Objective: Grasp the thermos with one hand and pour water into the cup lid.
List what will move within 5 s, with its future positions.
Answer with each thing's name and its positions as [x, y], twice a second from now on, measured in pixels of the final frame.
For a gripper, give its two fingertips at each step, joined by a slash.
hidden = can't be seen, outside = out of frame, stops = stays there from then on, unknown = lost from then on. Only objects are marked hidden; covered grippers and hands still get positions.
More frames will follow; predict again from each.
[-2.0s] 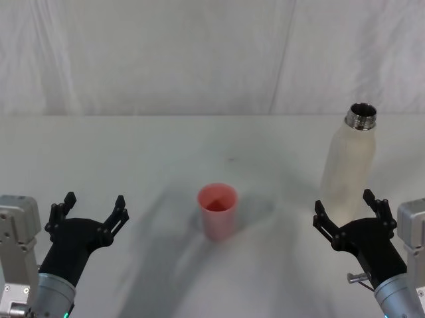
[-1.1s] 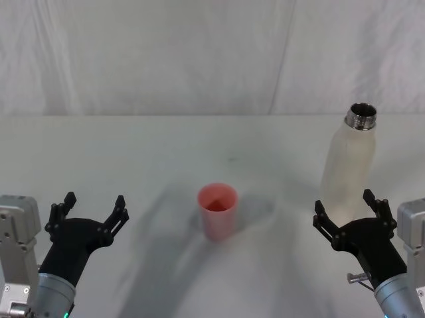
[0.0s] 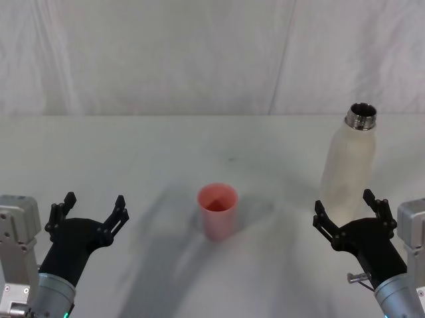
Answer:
robot's right gripper: [318, 202]/[364, 193] [325, 199]/[371, 192] [328, 189]/[371, 185] [329, 185]/[371, 182] [328, 179]/[368, 175] [326, 171]/[365, 166] [321, 165]/[360, 160] [318, 161]/[357, 155] stops

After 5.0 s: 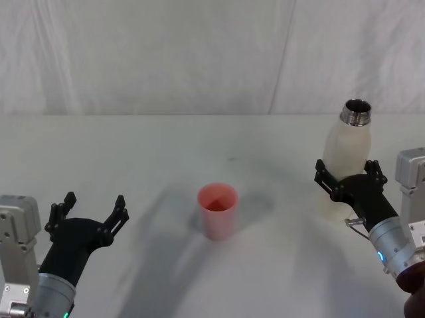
cream thermos bottle: [344, 162] [345, 149] [339, 132] [324, 125] [303, 134] [288, 138] [282, 149] [284, 158] [285, 162] [285, 162] [288, 157]
robot's right gripper: [319, 161]/[356, 155] [320, 149]/[357, 141] [315, 136]/[352, 118] [301, 135]/[334, 106] [282, 152]/[304, 115] [272, 158]/[287, 118] [267, 167]/[279, 128] [271, 175]/[281, 137] [274, 178]/[283, 141] [273, 179]/[280, 142] [277, 173]/[282, 137]

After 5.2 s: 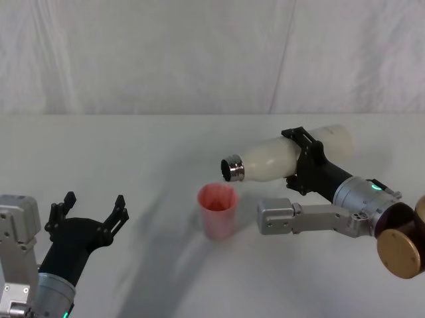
cream thermos bottle: [290, 154] [292, 151] [293, 150] [293, 150] [293, 144] [293, 139] [309, 132] [339, 128] [354, 133] [361, 134] [369, 134]
robot's right gripper: [279, 170]/[284, 134] [282, 167]/[286, 131] [282, 166]/[286, 130] [283, 166]/[287, 130] [280, 167]/[285, 130] [271, 165]/[284, 127] [287, 141]/[318, 109] [316, 135]/[354, 115] [329, 142]/[368, 126] [340, 137]/[380, 122] [344, 138]/[384, 125]

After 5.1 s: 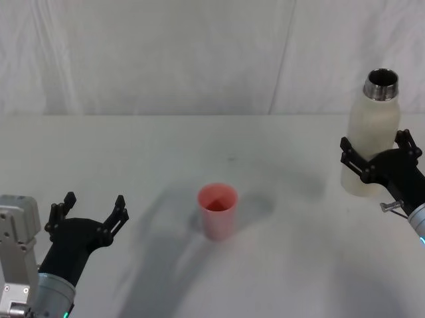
cream thermos bottle: [371, 134] [370, 134] [370, 133] [372, 139] [374, 146] [372, 155] [367, 164] [362, 169] [361, 172] stops
robot's right gripper: [344, 138]/[384, 125] [343, 138]/[383, 125] [343, 138]/[383, 125] [346, 136]/[386, 123] [349, 147]/[388, 137] [345, 159]/[383, 150] [341, 164]/[379, 155] [337, 169]/[374, 160] [337, 173]/[373, 163] stops

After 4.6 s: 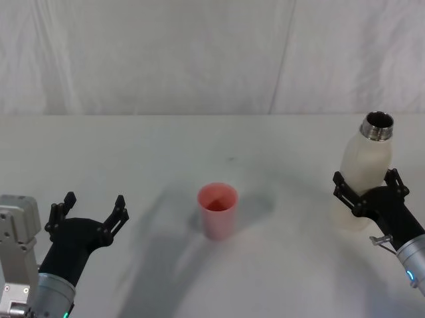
robot's right gripper: [337, 173]/[374, 163] [336, 173]/[375, 163] [338, 173]/[376, 162] [341, 174]/[381, 164] [343, 176]/[382, 166] [341, 177]/[381, 167] [343, 179]/[383, 169] [346, 182]/[387, 172] [351, 187]/[393, 178] [346, 195]/[388, 184] [333, 205]/[375, 192]

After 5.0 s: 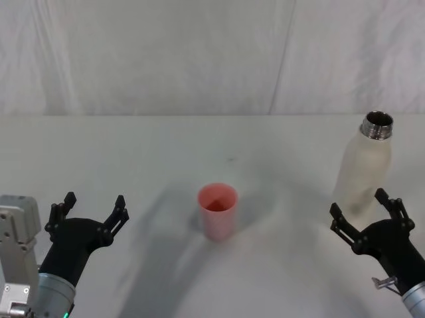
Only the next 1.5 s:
robot's right gripper: [333, 205]/[375, 192] [316, 210]/[357, 196] stops

